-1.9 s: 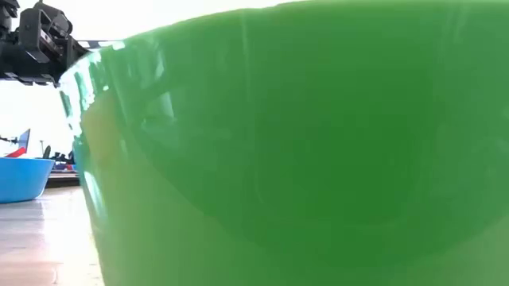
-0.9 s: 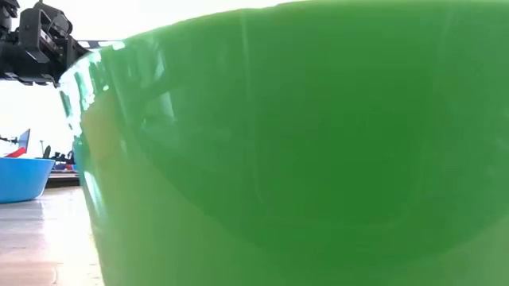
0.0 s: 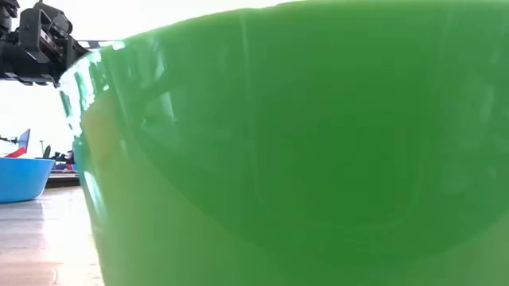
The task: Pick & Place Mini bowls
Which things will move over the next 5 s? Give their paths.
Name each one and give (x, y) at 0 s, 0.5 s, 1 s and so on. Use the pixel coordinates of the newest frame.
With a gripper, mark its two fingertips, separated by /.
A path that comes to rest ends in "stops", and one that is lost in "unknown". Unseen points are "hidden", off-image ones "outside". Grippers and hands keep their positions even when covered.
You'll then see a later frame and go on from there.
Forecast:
black robot gripper: (131, 70)/(119, 73) (131, 70)/(119, 73) (131, 70)/(119, 73) (131, 69)/(119, 72) (131, 68)/(119, 71) (134, 65)/(121, 68) (141, 69)/(126, 72) (152, 84)/(135, 86) (168, 99)/(149, 101) (186, 114)/(163, 116) (199, 132)/(173, 133)

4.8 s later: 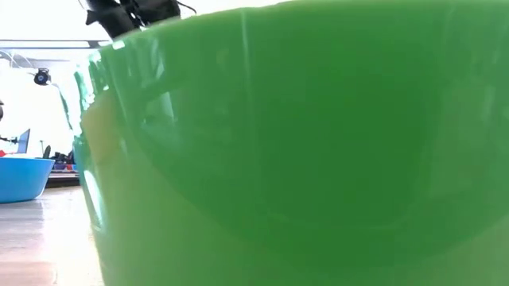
black robot gripper: (196, 124)/(170, 126) (204, 143)/(178, 143) (207, 157)/(181, 157) (205, 163)/(183, 163) (202, 164)/(188, 164) (205, 153)/(197, 153) (220, 131)/(212, 131) (227, 124)/(220, 124) (230, 124)/(222, 124) (233, 133)/(225, 133) (239, 147)/(231, 147)

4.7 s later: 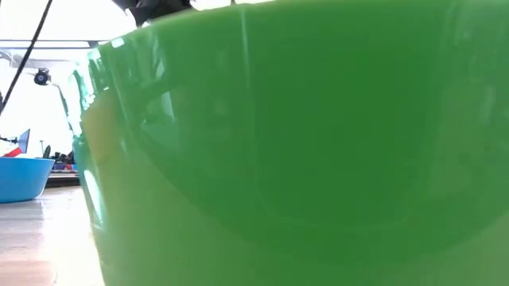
black robot gripper: (235, 140)/(227, 140) (242, 153)/(234, 153) (243, 154)/(234, 154) (245, 148)/(230, 148) (247, 139)/(227, 139) (248, 130)/(226, 130) (251, 127)/(227, 127) (253, 126)/(229, 126) (258, 118)/(234, 118) stops

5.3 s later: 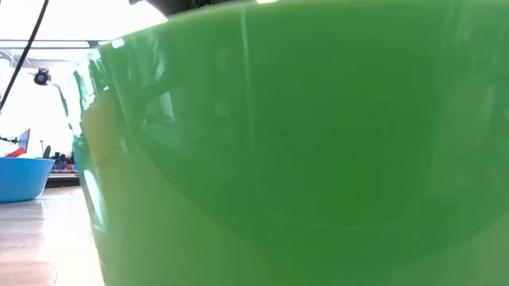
black robot gripper: (259, 116)/(235, 116) (259, 116)/(235, 116) (259, 116)/(235, 116) (259, 116)/(235, 116) (259, 116)/(235, 116) (260, 116)/(236, 116) (258, 117)/(234, 117) (242, 124)/(218, 124) (228, 138)/(204, 138) (216, 151)/(192, 151) (206, 160)/(184, 160)

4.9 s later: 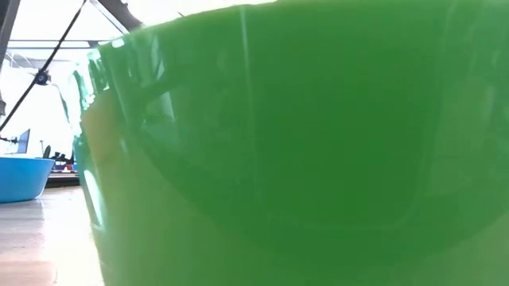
black robot gripper: (207, 159)/(185, 159) (202, 164)/(181, 164) (199, 169)/(178, 169) (198, 170)/(180, 170) (198, 171)/(181, 171) (196, 173)/(183, 173) (194, 173)/(186, 173) (208, 156)/(200, 156) (232, 143)/(224, 143) (251, 138)/(243, 138) (254, 142)/(247, 142)

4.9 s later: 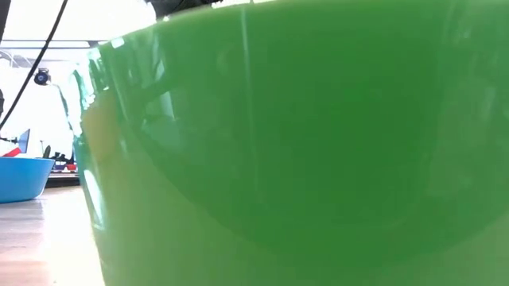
black robot gripper: (254, 141)/(247, 141) (254, 145)/(247, 145) (253, 149)/(245, 149) (254, 149)/(244, 149) (254, 149)/(244, 149) (256, 148)/(243, 148) (257, 147)/(242, 147) (259, 145)/(240, 145) (259, 139)/(239, 139) (259, 132)/(237, 132) (259, 129)/(237, 129)

